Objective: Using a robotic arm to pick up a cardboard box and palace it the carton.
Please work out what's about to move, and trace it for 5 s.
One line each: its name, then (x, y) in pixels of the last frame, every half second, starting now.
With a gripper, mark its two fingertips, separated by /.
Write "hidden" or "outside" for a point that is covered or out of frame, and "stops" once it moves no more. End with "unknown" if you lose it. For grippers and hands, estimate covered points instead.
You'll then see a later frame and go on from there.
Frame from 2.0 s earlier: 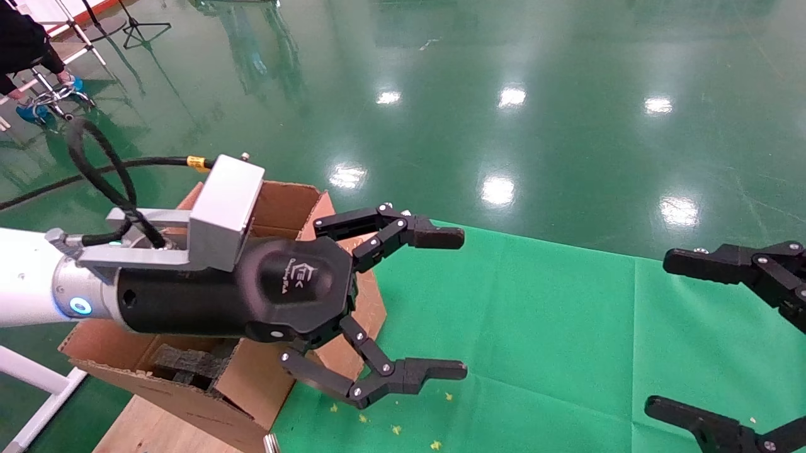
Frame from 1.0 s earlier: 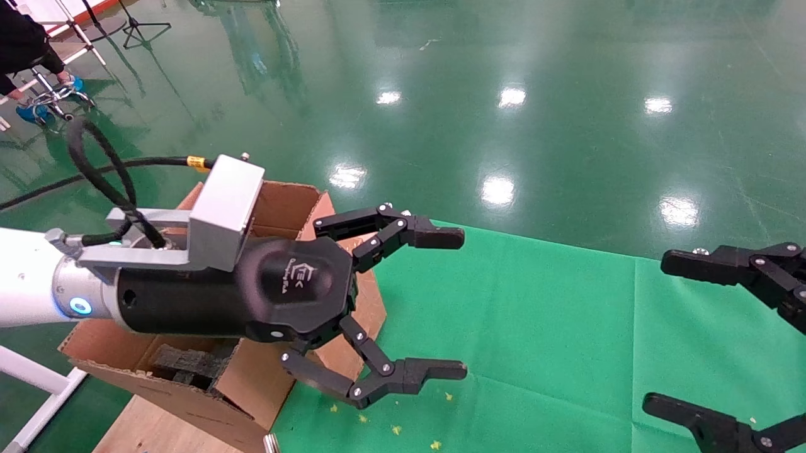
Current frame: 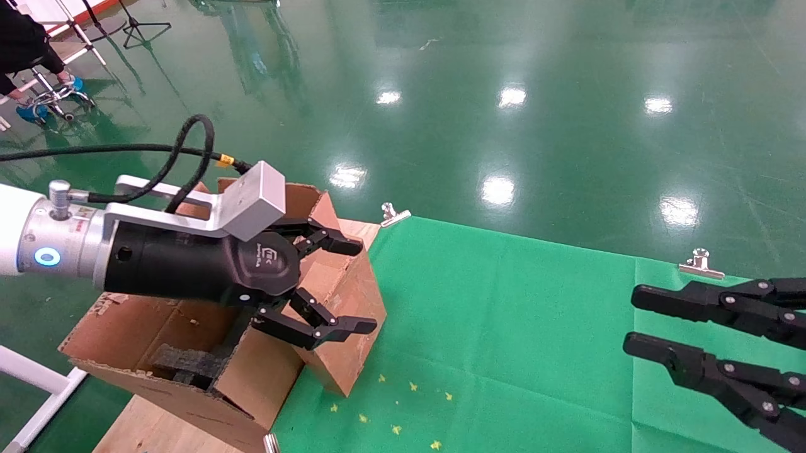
small taped cardboard box: (332, 313) (332, 313) (332, 313) (332, 313) (332, 313) (334, 313) (338, 318) (293, 169) (209, 116) (150, 208) (161, 250)
robot's left gripper: (358, 329)/(352, 265) (333, 296)/(314, 253) (336, 318)/(312, 281) (340, 333)/(315, 297) (340, 335)/(316, 299) (340, 331)/(320, 303) (338, 316)/(328, 303) (293, 171)/(287, 167) (168, 127)/(161, 125) (147, 210)/(141, 208) (154, 250)/(148, 247)

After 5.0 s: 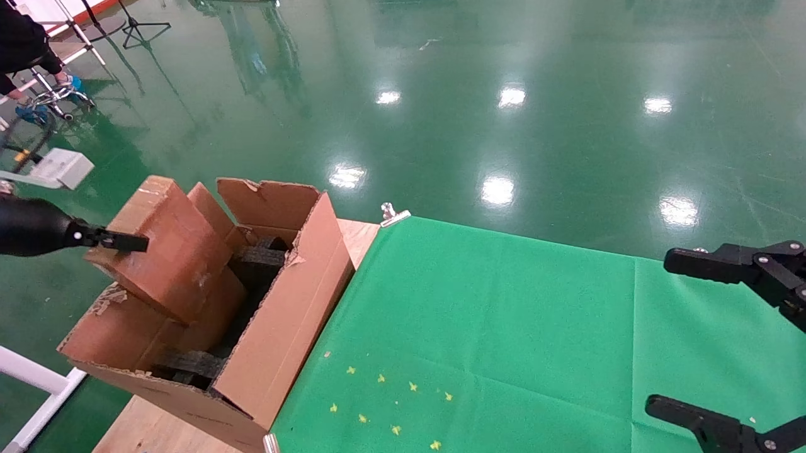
small taped cardboard box: (161, 250) (175, 279) (181, 293) (188, 302) (193, 309) (196, 313) (198, 314) (204, 317) (228, 338) stops
robot's left gripper: (154, 250)/(148, 247) (163, 274)/(157, 272) (172, 293)/(167, 290) (182, 309)/(176, 307) (190, 319)/(185, 317) (195, 326)/(190, 324) (195, 325)/(188, 322) (198, 319)/(180, 311) (214, 297)/(184, 287) (242, 222)/(212, 222) (250, 184)/(228, 195)

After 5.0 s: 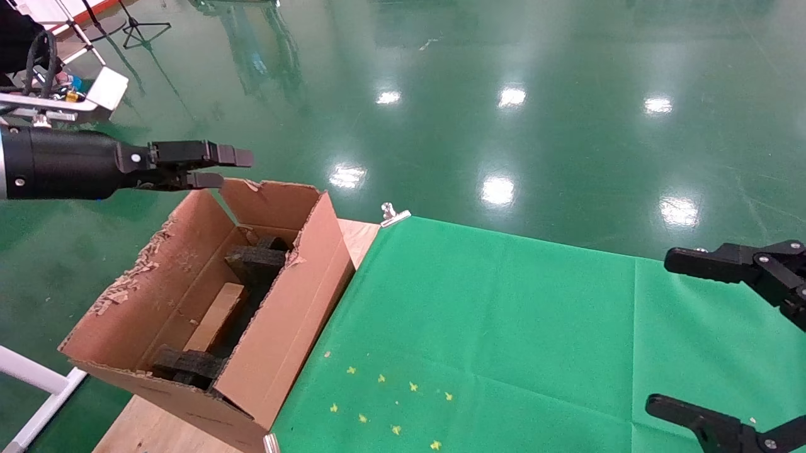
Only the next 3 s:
robot's left gripper: (250, 184)/(228, 195) (266, 182)/(244, 186) (315, 187)/(295, 172) (371, 223)/(357, 182) (425, 306)/(422, 227) (456, 417)/(466, 291) (455, 409)/(464, 286)

